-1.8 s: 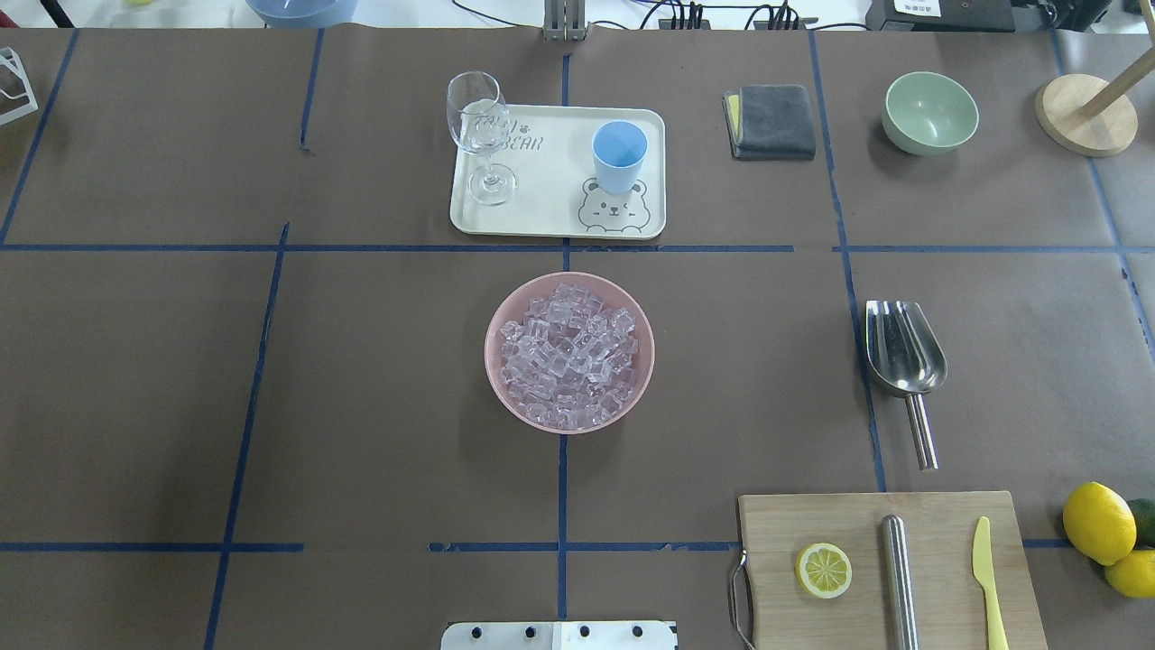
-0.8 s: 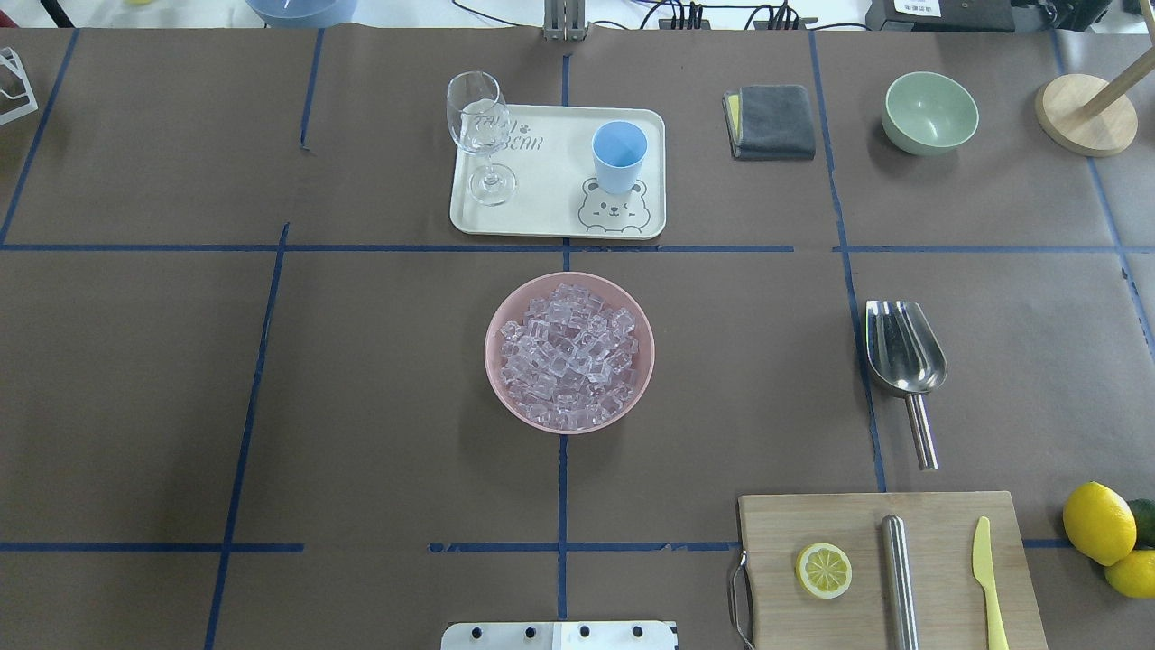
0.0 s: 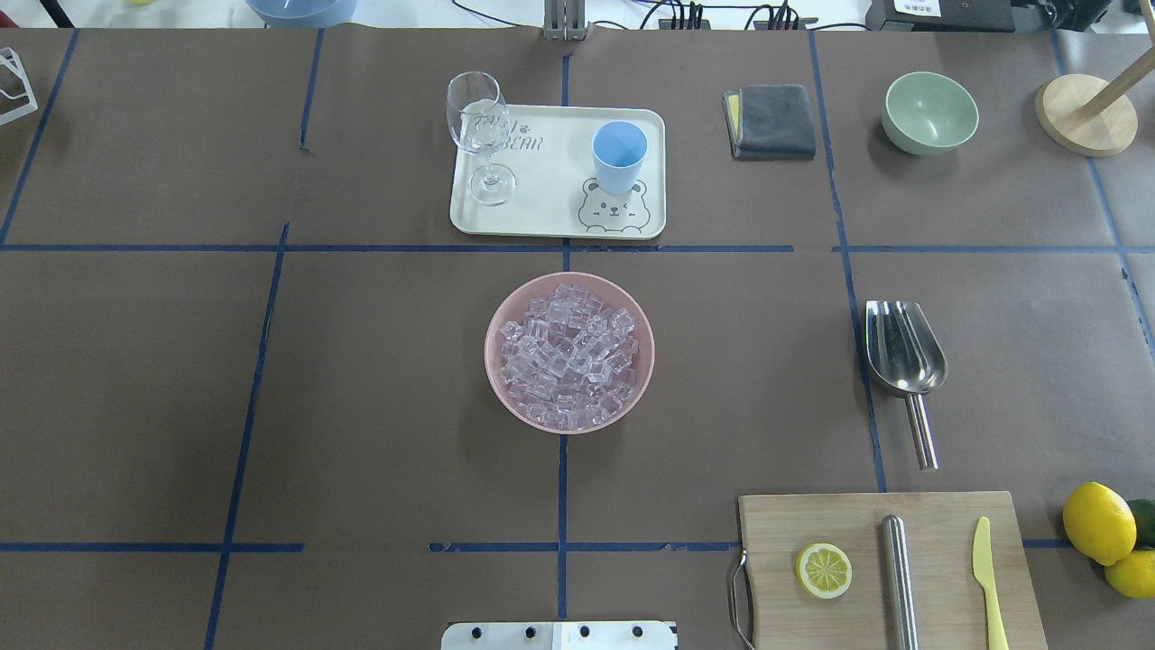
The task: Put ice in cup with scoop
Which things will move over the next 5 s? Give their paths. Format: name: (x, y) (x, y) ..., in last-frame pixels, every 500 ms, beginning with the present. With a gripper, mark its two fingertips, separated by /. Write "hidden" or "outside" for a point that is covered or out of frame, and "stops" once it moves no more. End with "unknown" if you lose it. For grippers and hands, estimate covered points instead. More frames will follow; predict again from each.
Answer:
metal scoop: (908, 368) (908, 368) (908, 368) (908, 368) (908, 368) (908, 368) (908, 368) (908, 368) (908, 368) (905, 368) (914, 344)
robot's left gripper: outside outside outside/(13, 156) (189, 156)/(203, 217) (346, 244)/(350, 309) (422, 291)/(422, 356) (458, 300)/(462, 364) (465, 301)/(469, 365) stops
robot's right gripper: outside outside outside outside (1094, 266)/outside (1032, 284)/(1101, 276) (953, 332)/(1022, 333) (896, 399)/(967, 405) (883, 443)/(945, 446) (896, 458)/(928, 459) (915, 443)/(931, 442)

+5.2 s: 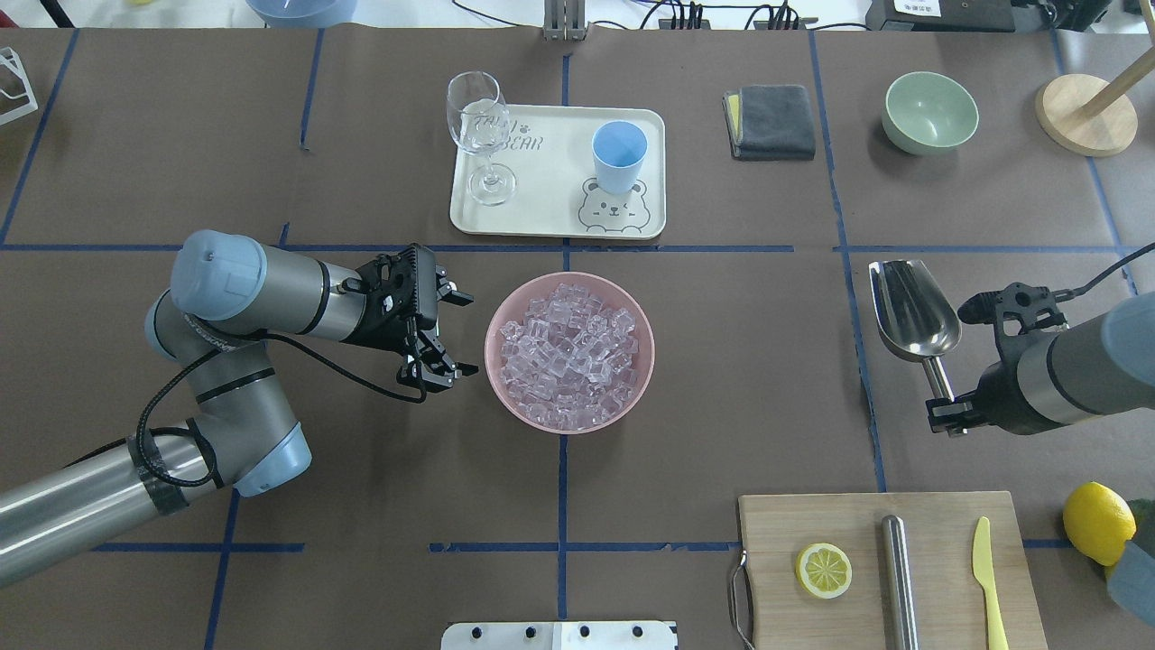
metal scoop: (919, 332) (890, 305) (812, 302) (743, 331) (713, 368) (683, 381) (650, 375) (625, 371) (605, 370) (593, 368) (580, 363)
robot's left gripper: (470, 308)/(473, 372) (472, 312)/(476, 376) (491, 331)/(497, 395) stops
robot's right gripper: (930, 427)/(946, 425) (935, 401)/(950, 394) (869, 397)/(884, 388) (833, 422)/(847, 408) (814, 449)/(827, 432) (782, 441)/(793, 422) (763, 435)/(773, 416) (751, 433)/(760, 414) (718, 428)/(727, 409) (704, 431)/(711, 414) (698, 431)/(705, 415)

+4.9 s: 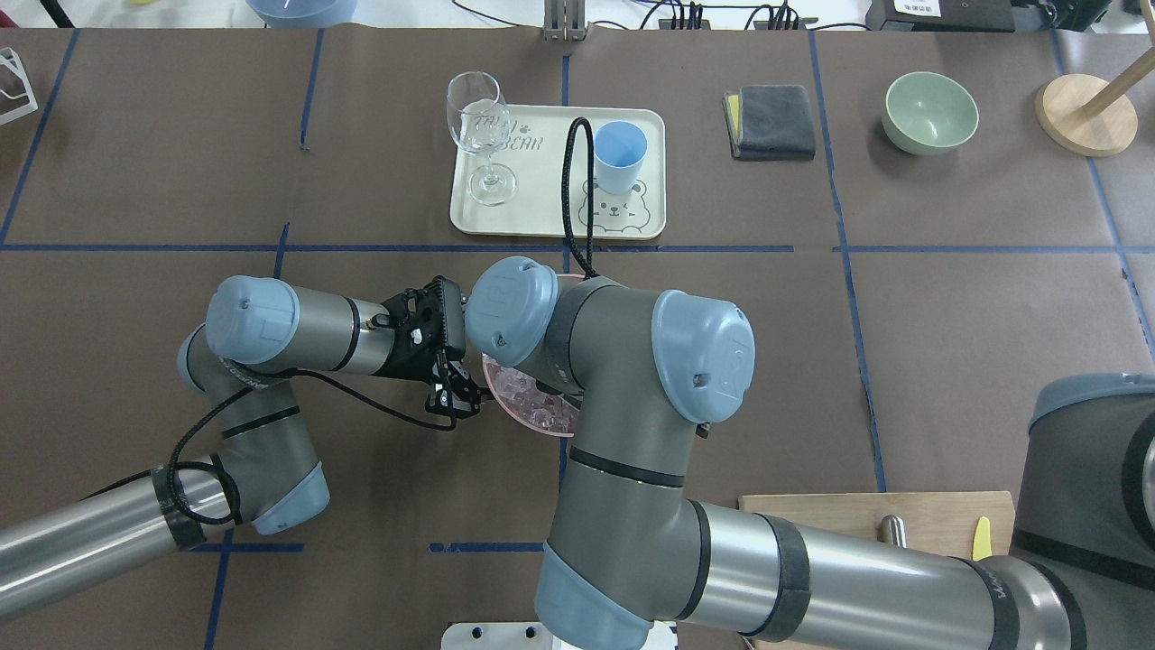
metal scoop: (581, 363) (578, 363) (585, 364) (593, 359) (633, 304) (692, 222) (703, 163) (690, 137) (683, 130) (680, 128) hidden
portion of clear ice cubes: hidden (538, 341) (545, 340) (557, 335) (602, 279) (667, 197) (680, 145) (673, 125) (658, 122) (646, 123) hidden
robot's right gripper: (700, 432)/(707, 415) (697, 429)/(704, 412) (702, 425)/(709, 409) (704, 415)/(712, 399) (720, 384)/(730, 370) (761, 328)/(776, 317) (765, 264)/(780, 255) (743, 230)/(758, 221) (735, 226)/(750, 216) (758, 224)/(772, 212) (779, 215)/(792, 200)

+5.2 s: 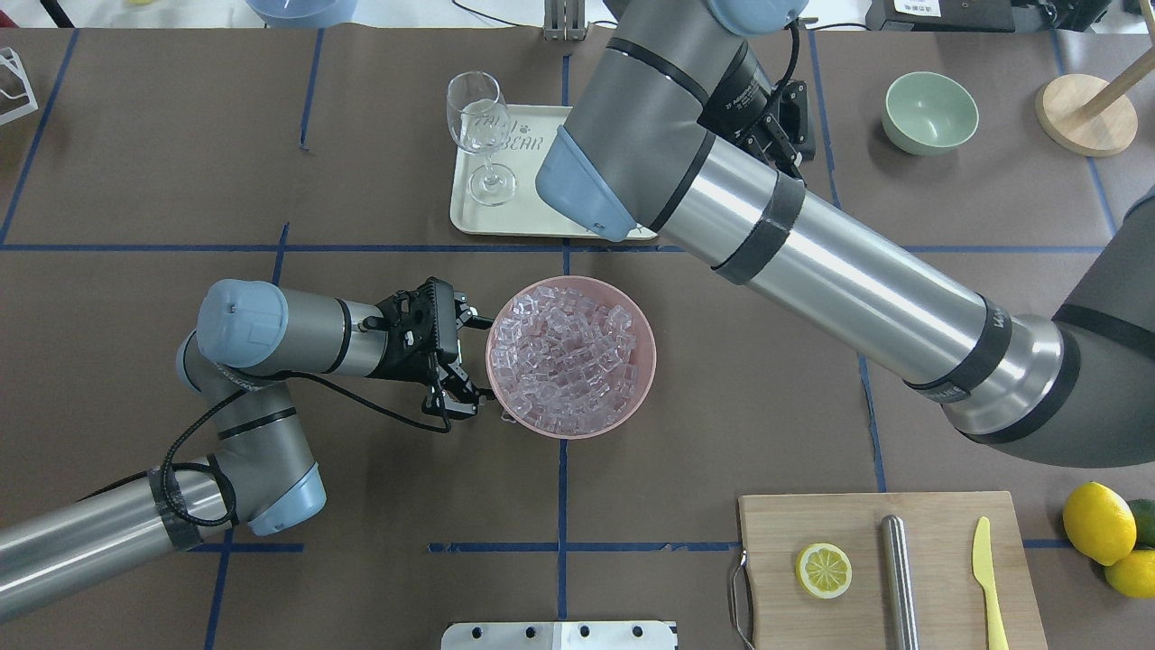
metal scoop: hidden hidden hidden hidden hidden hidden (894, 187) (942, 244) (966, 273) (956, 311) (933, 340)
robot's right gripper: (783, 206)/(795, 192) (789, 181)/(800, 166) (795, 175)/(806, 160) (795, 173)/(806, 158) (796, 172)/(808, 158) (870, 203)/(886, 190) (971, 292)/(991, 282) (986, 354)/(1007, 349) (987, 381)/(1007, 379) (971, 420)/(990, 419) (931, 450)/(948, 450)

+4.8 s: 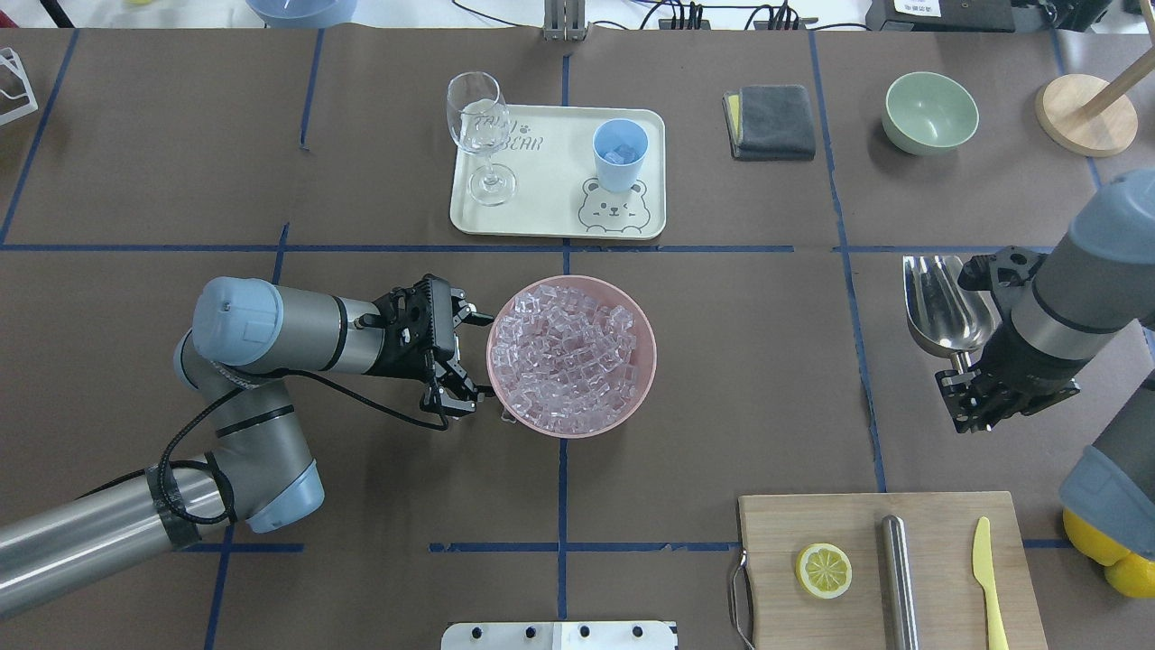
metal scoop: (949, 323) (919, 356) (910, 370) (911, 376) stops
robot's left gripper: (490, 327)/(496, 392) (489, 326)/(495, 391) (489, 326)/(495, 391) (490, 326)/(496, 391) (490, 326)/(496, 392) (487, 321)/(493, 386) (453, 305)/(459, 369) (359, 251)/(364, 312) (208, 159)/(221, 221) outside outside
robot's right gripper: (946, 434)/(964, 434) (925, 459)/(942, 458) (920, 471)/(938, 470) (921, 476)/(940, 475) (901, 461)/(957, 459) (929, 378)/(1005, 377) (1040, 301)/(1115, 288) outside outside outside outside

